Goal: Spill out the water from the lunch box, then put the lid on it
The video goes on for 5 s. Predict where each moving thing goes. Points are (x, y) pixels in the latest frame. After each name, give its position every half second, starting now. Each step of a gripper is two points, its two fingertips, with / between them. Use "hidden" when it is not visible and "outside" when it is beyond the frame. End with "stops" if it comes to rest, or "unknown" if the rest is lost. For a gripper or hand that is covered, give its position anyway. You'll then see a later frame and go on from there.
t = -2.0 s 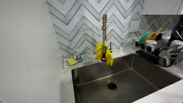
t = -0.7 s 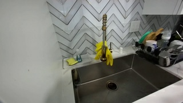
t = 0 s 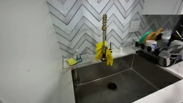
clear plastic lunch box: hidden (180, 53) (168, 43) (157, 37) (154, 34) (147, 26) (143, 20) (142, 16) (143, 13) (142, 9) (147, 13)
black robot gripper: outside outside (172, 35)/(174, 37) (157, 28)/(159, 29) (154, 25)/(156, 26) (147, 15)/(149, 16) (145, 8)/(147, 9) (145, 3)/(147, 5) (147, 0)/(149, 2) (149, 0)/(151, 0) (151, 1)/(153, 2)

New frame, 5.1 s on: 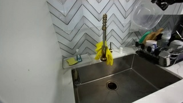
clear plastic lunch box: (148, 14) (159, 30) (170, 39) (174, 44) hidden hidden hidden hidden hidden hidden (180, 69)
black robot gripper: (151, 1)/(153, 3) (160, 19)/(162, 20) (172, 29)/(174, 30) outside outside outside outside outside outside outside outside

